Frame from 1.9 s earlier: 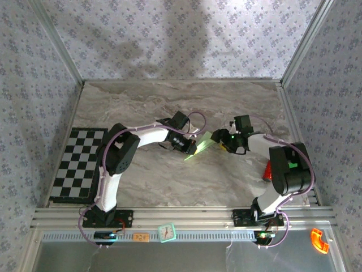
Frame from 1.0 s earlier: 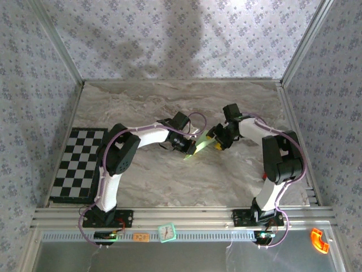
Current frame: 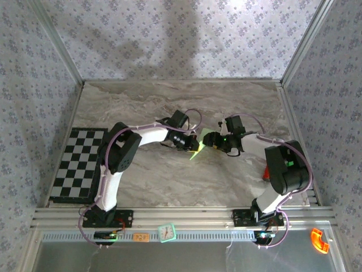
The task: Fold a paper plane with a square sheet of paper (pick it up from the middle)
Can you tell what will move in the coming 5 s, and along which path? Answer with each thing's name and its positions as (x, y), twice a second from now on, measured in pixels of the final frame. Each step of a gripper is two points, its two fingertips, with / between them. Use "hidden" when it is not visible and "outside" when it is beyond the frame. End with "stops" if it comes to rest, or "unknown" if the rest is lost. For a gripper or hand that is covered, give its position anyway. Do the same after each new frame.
robot's left gripper: (198, 150)/(198, 150) (198, 149)/(198, 149) (197, 151)/(197, 151) (192, 151)/(196, 151) stops
robot's right gripper: (204, 142)/(214, 146) (203, 142)/(213, 146) (202, 143)/(213, 146) (202, 144)/(213, 147) (202, 144)/(213, 147) (202, 144)/(213, 147) (203, 142)/(214, 146) (199, 138)/(206, 140) (196, 138)/(198, 139) (199, 138)/(201, 139) (202, 142)/(204, 143)

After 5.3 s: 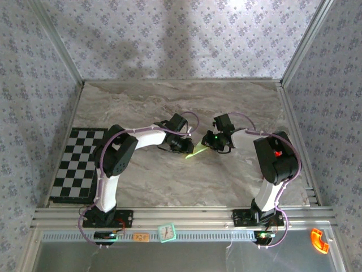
robot's left gripper: (190, 152)/(192, 153) (183, 150)/(189, 150) (195, 146)/(197, 146) (199, 148)/(200, 148) (198, 151)/(199, 151) (195, 154)/(195, 154) (184, 164)/(184, 164) (185, 154)/(186, 154) (187, 157)/(188, 157) stops
robot's right gripper: (204, 143)/(205, 144) (203, 143)/(205, 143) (202, 142)/(204, 143) (202, 142)/(203, 143) (202, 142)/(203, 143) (201, 143)/(202, 143) (200, 144)/(201, 144) (195, 145)/(196, 145) (195, 144)/(200, 145) (203, 139)/(216, 142) (204, 139)/(212, 141)

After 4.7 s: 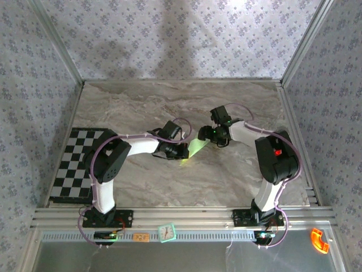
robot's left gripper: (187, 157)/(188, 157) (188, 156)/(189, 156) (194, 149)/(195, 149) (194, 152)/(195, 152) (194, 152)/(195, 152) (194, 152)/(194, 152) (194, 153)/(194, 153) (195, 153)/(195, 153) (193, 153)/(193, 153) (156, 137)/(167, 134) (137, 147)/(154, 141)
robot's right gripper: (201, 137)/(214, 141) (205, 140)/(212, 142) (207, 140)/(212, 142) (208, 141)/(213, 142) (211, 141)/(216, 142) (201, 144)/(201, 144) (201, 145)/(201, 145) (213, 139)/(213, 140) (223, 133)/(224, 134) (204, 137)/(216, 140) (190, 145)/(204, 147)

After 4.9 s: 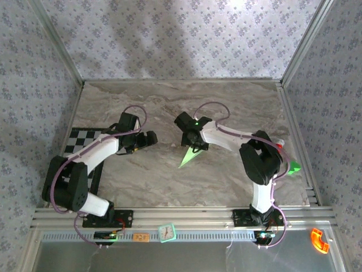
green paper plane: (194, 150) (194, 150) (193, 150) (191, 144) (182, 140) (180, 140) (185, 142) stops
robot's left gripper: (138, 147)/(154, 141) (137, 147)/(154, 141) (137, 148)/(154, 142) (135, 147)/(152, 140) (132, 143)/(148, 134) (145, 146)/(160, 138) (167, 143)/(177, 138) (174, 141)/(178, 139) stops
robot's right gripper: (189, 142)/(203, 145) (195, 146)/(206, 148) (199, 148)/(204, 150) (200, 143)/(200, 143) (180, 124)/(180, 124) (189, 138)/(189, 138) (194, 140)/(194, 140) (194, 139)/(194, 139) (197, 137)/(198, 137) stops

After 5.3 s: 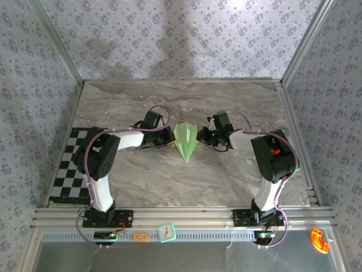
green paper plane: (186, 139) (184, 138) (184, 139) (184, 140) (184, 140) (184, 140) (184, 140) (184, 140) (185, 140) (188, 131) (192, 120)
robot's left gripper: (174, 140)/(175, 139) (174, 139)/(174, 139) (174, 140)/(174, 139) (174, 140)/(174, 140) (174, 140)/(174, 140) (174, 140)/(174, 140) (174, 140)/(175, 139) (167, 135)/(173, 131) (158, 138)/(166, 133) (157, 139)/(165, 133) (146, 139)/(161, 130)
robot's right gripper: (197, 138)/(197, 138) (192, 138)/(200, 140) (178, 146)/(193, 144) (178, 149)/(193, 146) (182, 149)/(193, 147) (185, 147)/(190, 146) (184, 147)/(189, 146) (185, 149)/(190, 148) (186, 148)/(191, 148) (189, 148)/(191, 148) (193, 131)/(194, 131)

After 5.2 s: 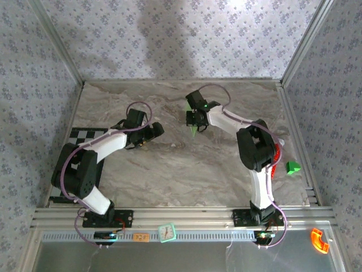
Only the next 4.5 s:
robot's left gripper: (145, 140)/(160, 131) (143, 142)/(159, 133) (143, 142)/(159, 134) (144, 142)/(160, 134) (142, 141)/(158, 133) (122, 125)/(140, 118) (96, 137)/(117, 130) (99, 139)/(119, 136) (104, 135)/(123, 133) (103, 130)/(122, 128)
robot's right gripper: (194, 121)/(195, 122) (196, 124)/(198, 124) (195, 124)/(199, 124) (194, 123)/(200, 122) (193, 121)/(200, 121) (199, 101)/(215, 103) (252, 123)/(272, 131) (257, 137)/(277, 145) (244, 132)/(263, 134) (243, 128)/(262, 130)

